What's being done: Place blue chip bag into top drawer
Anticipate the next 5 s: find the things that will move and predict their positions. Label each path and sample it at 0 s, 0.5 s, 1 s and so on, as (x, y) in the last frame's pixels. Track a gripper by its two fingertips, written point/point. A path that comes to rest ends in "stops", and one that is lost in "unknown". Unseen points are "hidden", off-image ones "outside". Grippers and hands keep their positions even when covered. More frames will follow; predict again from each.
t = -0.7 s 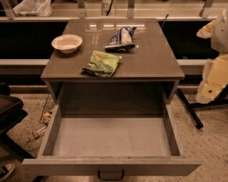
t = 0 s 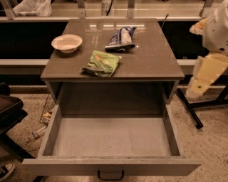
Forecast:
blue chip bag: (121, 40) (121, 40) (121, 40) (121, 40) (121, 40) (121, 40) (121, 40) (120, 39) (119, 36) (119, 34) (120, 33)
robot gripper with yellow fingers: (191, 95)/(191, 30) (157, 71)/(157, 12) (135, 54)/(137, 0) (132, 52)/(137, 1) (129, 47)/(138, 3) (127, 41)/(137, 6) (127, 41)/(137, 11) (123, 44)/(135, 18) (122, 43)/(131, 25) (122, 41)/(128, 32) (124, 39)/(126, 36)

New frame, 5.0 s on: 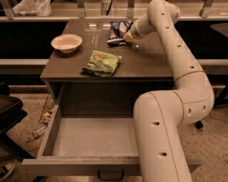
blue chip bag: (120, 33) (119, 33) (118, 32) (129, 17) (147, 10) (171, 9) (188, 21) (192, 53) (185, 83) (175, 96) (158, 106)
robot gripper with yellow fingers: (124, 39)/(126, 36) (123, 39)/(125, 36) (121, 36)/(123, 33) (134, 22)/(135, 18) (153, 15)/(154, 12) (177, 15)/(179, 11) (197, 29)/(199, 24) (205, 61)/(206, 57) (198, 90)/(199, 85) (187, 102)/(189, 98) (169, 111)/(170, 107)

